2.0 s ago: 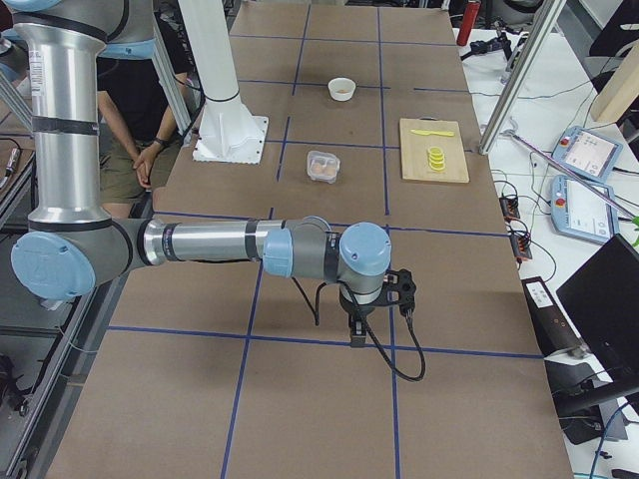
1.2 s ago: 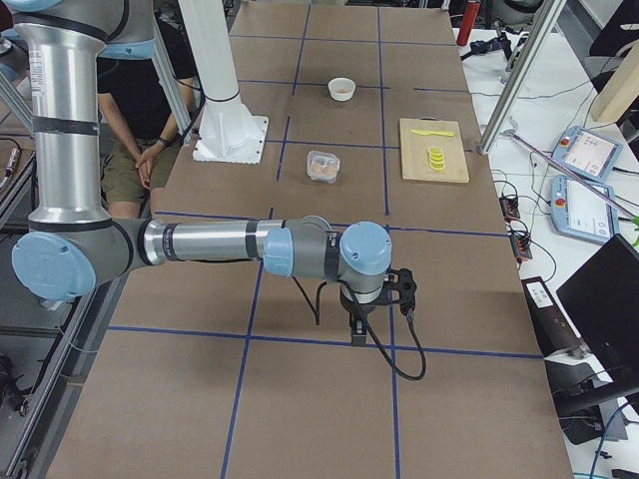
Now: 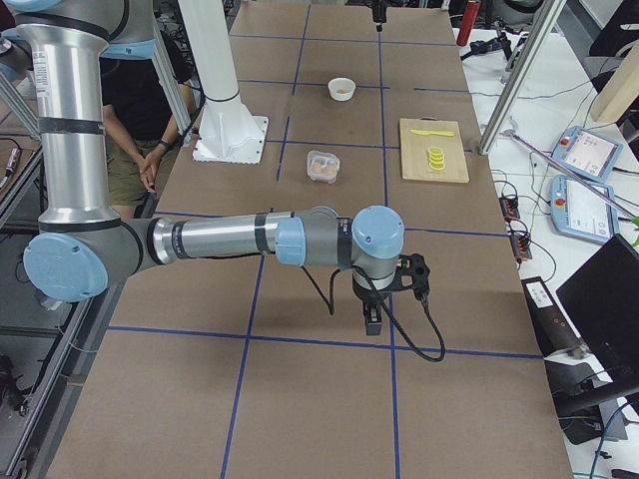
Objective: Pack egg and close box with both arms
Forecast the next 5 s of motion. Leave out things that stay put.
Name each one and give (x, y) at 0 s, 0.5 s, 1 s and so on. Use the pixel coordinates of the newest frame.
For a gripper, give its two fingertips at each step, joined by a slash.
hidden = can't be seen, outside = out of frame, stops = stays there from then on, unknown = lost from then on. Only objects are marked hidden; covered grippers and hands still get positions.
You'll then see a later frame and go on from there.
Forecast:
robot's left gripper: (385, 23)/(381, 31) (365, 48)/(367, 56) (349, 64)/(352, 73) (341, 73)/(344, 81) (343, 77)/(345, 85) (344, 80)/(346, 88) (343, 83)/(345, 91) stops

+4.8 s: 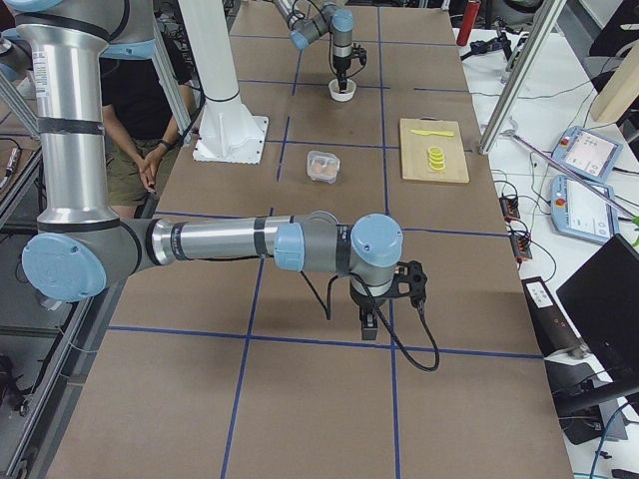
brown egg: (341, 91) (345, 83) (348, 75) (345, 96) (340, 123) (335, 138) (329, 152) (326, 160) hidden hidden hidden
robot's left gripper: (341, 89)/(343, 95) (343, 82)/(344, 88) (348, 72)/(349, 77) (354, 90)/(355, 94) (343, 123)/(342, 126) (335, 150)/(335, 152) (330, 155)/(329, 158) (329, 154)/(328, 157) (334, 145)/(332, 149) (352, 123)/(351, 129) (366, 90)/(364, 100)
robot's right gripper: (364, 295)/(367, 332) (364, 295)/(366, 331) (365, 294)/(367, 331) (365, 294)/(368, 331) (365, 294)/(368, 331) (365, 295)/(367, 332) (365, 297)/(367, 334) (365, 297)/(367, 334) (367, 287)/(370, 324) (371, 240)/(372, 273) (363, 210)/(361, 238)

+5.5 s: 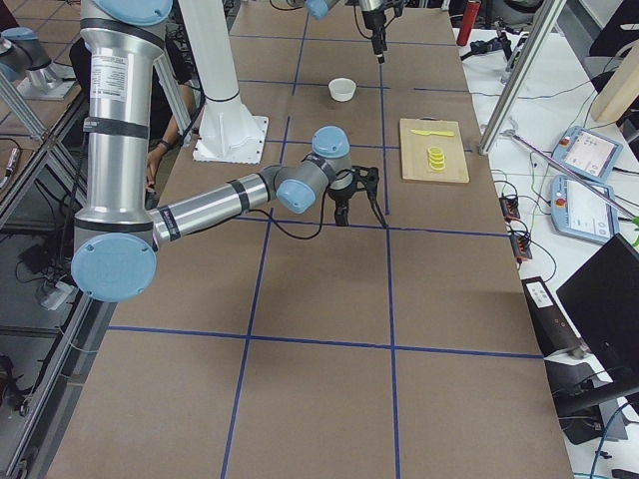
robot's left gripper: (386, 51)/(383, 62) (399, 18)/(395, 30) (404, 6)/(398, 19) (405, 3)/(399, 17) (404, 3)/(399, 17) (394, 8)/(390, 21) outside/(386, 9) outside/(383, 2) outside outside outside
robot's right gripper: (347, 199)/(345, 225) (323, 179)/(319, 201) (315, 181)/(313, 187) (318, 162)/(318, 162) (323, 138)/(323, 138) (328, 121)/(326, 131) (353, 117)/(350, 139) (375, 155)/(376, 177) (381, 233)/(389, 260) (363, 282)/(368, 315) (353, 299)/(356, 334)

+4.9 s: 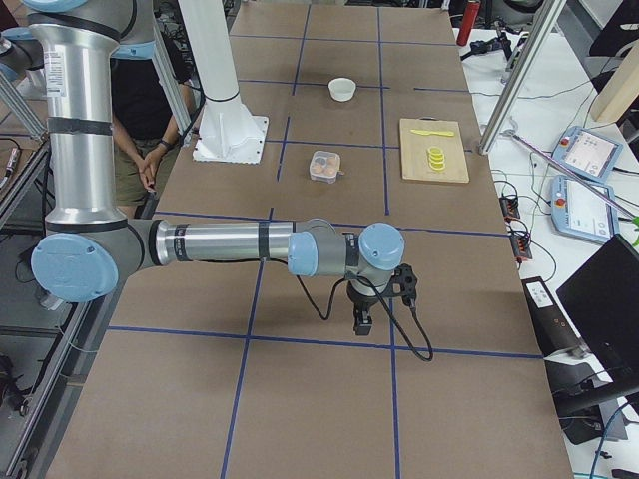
robot's right gripper: (354, 295)/(358, 329) (352, 309)/(355, 346) (356, 311)/(356, 348) (365, 309)/(364, 346) stops

